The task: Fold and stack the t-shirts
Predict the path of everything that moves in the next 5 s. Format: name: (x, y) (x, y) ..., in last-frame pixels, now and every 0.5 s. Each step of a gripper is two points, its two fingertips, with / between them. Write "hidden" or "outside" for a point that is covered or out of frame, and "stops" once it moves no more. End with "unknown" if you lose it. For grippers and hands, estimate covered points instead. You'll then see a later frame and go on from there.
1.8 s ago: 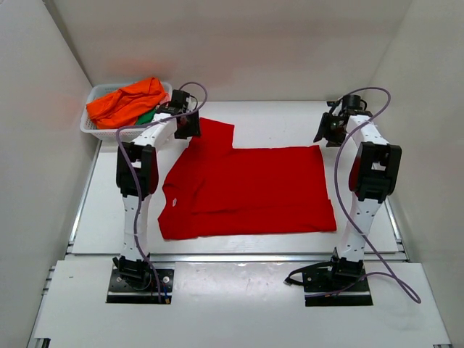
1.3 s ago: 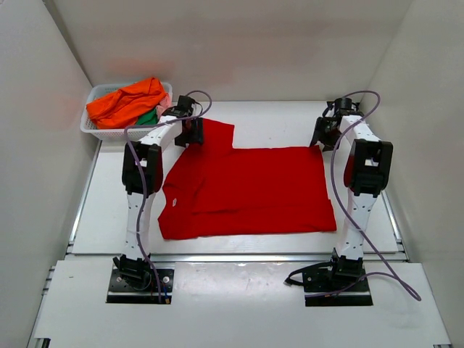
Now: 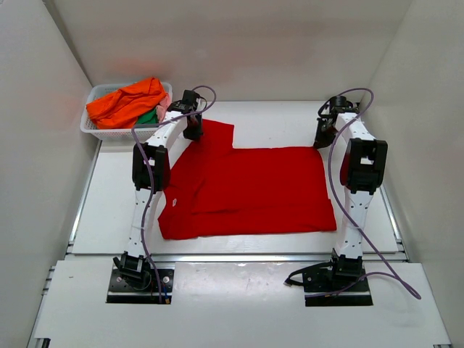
red t-shirt: (243, 188) (243, 188) (244, 191) (244, 201) (245, 206) stops
robot's left gripper: (198, 142)/(198, 142) (196, 147)/(196, 147) (185, 144)/(185, 144) (179, 174)/(179, 174) (179, 184)/(179, 184) (180, 194)/(180, 194) (181, 201)/(181, 201) (182, 204)/(182, 204) (178, 203)/(186, 204) (178, 205)/(189, 206) (183, 214)/(193, 215)
robot's right gripper: (313, 148)/(313, 148) (311, 146)/(311, 146) (317, 149)/(317, 149) (319, 179)/(319, 179) (323, 191)/(323, 191) (324, 197)/(324, 197) (328, 190)/(328, 190) (327, 192)/(329, 192) (325, 195)/(334, 196) (318, 190)/(327, 190) (311, 191)/(319, 191)

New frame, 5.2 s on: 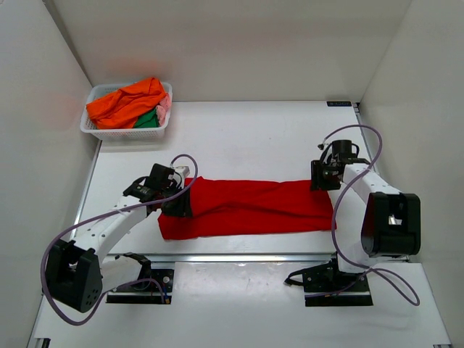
red t-shirt: (246, 207) (246, 207) (246, 207) (246, 207) (246, 207) (247, 205) (247, 205) (247, 205) (247, 205) (247, 202) (253, 195)
robot's left gripper: (183, 213)/(193, 214) (183, 213)/(193, 214) (183, 213)/(193, 214) (183, 213)/(193, 213) (183, 213)/(193, 213) (183, 213)/(193, 214) (185, 208)/(196, 208) (191, 198)/(200, 197) (192, 200)/(201, 199) (192, 204)/(202, 202) (195, 205)/(204, 203)
robot's right gripper: (311, 189)/(319, 189) (317, 189)/(325, 189) (320, 191)/(321, 191) (320, 184)/(320, 184) (322, 180)/(322, 180) (321, 171)/(321, 171) (318, 173)/(327, 173) (287, 171)/(289, 170) (263, 179)/(265, 179) (260, 182)/(261, 182) (278, 168)/(281, 167)

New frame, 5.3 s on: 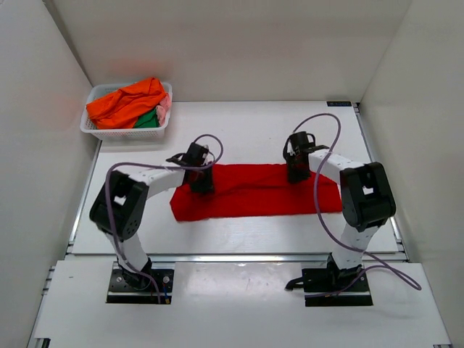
red t-shirt: (256, 191) (242, 193) (237, 190) (238, 182) (238, 182) (234, 179) (230, 177) stops
robot's left gripper: (204, 191)/(213, 190) (224, 135)/(231, 134) (221, 129)/(227, 128) (219, 122)/(227, 119) (227, 137)/(237, 136) (224, 137)/(234, 137) (222, 135)/(233, 134) (195, 189)/(208, 189) (192, 228)/(205, 226) (201, 233)/(212, 232) (204, 240)/(204, 240)
robot's right gripper: (289, 181)/(293, 180) (250, 219)/(252, 219) (251, 194)/(253, 194) (264, 205)/(264, 205) (265, 203)/(266, 203) (257, 222)/(257, 222) (250, 215)/(252, 214) (263, 220)/(270, 220) (264, 237)/(271, 239) (259, 235)/(267, 237) (256, 249)/(256, 249)

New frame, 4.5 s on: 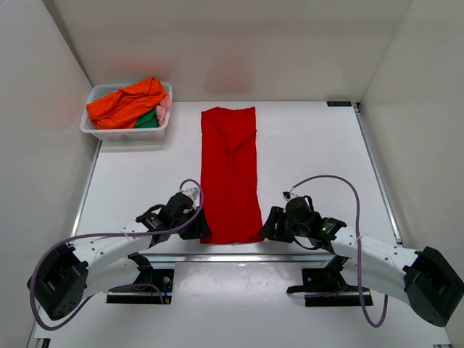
red t-shirt: (230, 177) (230, 181) (230, 169) (230, 159) (230, 156) (230, 156) (230, 156) (232, 166) (235, 178) (237, 158) (236, 155)
robot's left gripper: (201, 234)/(212, 233) (204, 241)/(204, 241) (204, 199)/(204, 199) (204, 162)/(204, 162) (193, 154)/(200, 149) (194, 198)/(205, 193) (200, 190)/(200, 190) (204, 201)/(204, 201) (203, 206)/(203, 206) (203, 142)/(204, 141) (185, 139)/(189, 136)
robot's right gripper: (259, 235)/(267, 237) (256, 250)/(256, 250) (255, 205)/(255, 205) (255, 164)/(255, 164) (257, 157)/(262, 158) (255, 195)/(262, 197) (251, 195)/(251, 195) (253, 206)/(253, 206) (259, 212)/(259, 212) (257, 137)/(257, 137) (259, 134)/(272, 138)

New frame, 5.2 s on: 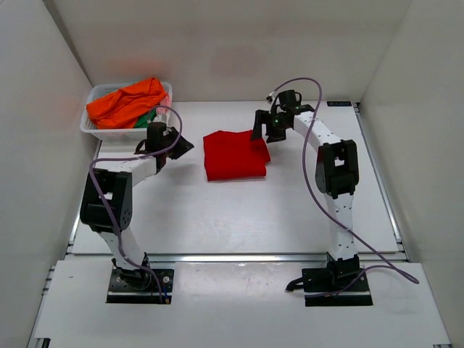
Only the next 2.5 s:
red t-shirt: (236, 155) (236, 155) (232, 156) (304, 137) (334, 124) (332, 120)
robot's left gripper: (189, 149)/(193, 146) (195, 162)/(198, 160) (190, 160)/(193, 158) (188, 162)/(192, 160) (195, 179)/(201, 177) (188, 182)/(207, 179)
robot's right gripper: (252, 141)/(266, 142) (252, 149)/(267, 151) (244, 162)/(244, 163) (325, 141)/(326, 141) (354, 125)/(354, 125) (354, 117)/(378, 113)

